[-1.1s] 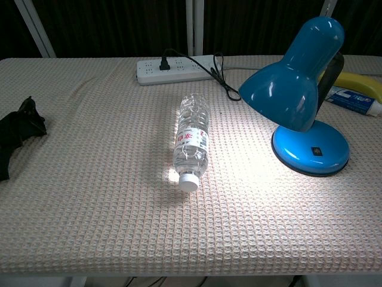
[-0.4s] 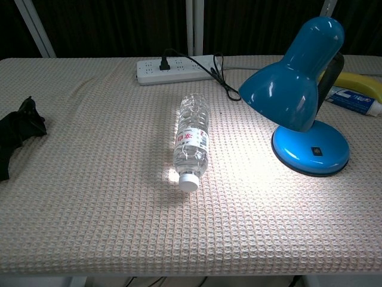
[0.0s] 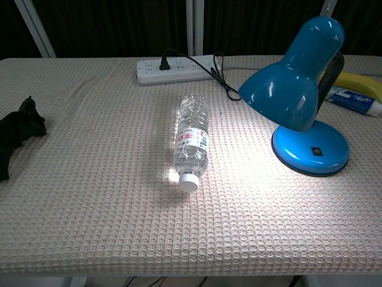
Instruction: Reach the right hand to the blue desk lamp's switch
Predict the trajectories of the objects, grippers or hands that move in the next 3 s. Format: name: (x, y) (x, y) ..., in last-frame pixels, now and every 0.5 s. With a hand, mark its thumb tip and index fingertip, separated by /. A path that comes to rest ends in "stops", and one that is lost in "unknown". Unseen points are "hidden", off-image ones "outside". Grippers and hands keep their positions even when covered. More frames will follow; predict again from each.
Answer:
right robot hand: outside outside (371, 171)/(326, 141) (358, 174)/(314, 148) (357, 178)/(314, 147) (366, 167)/(324, 134) (381, 149)/(342, 112)

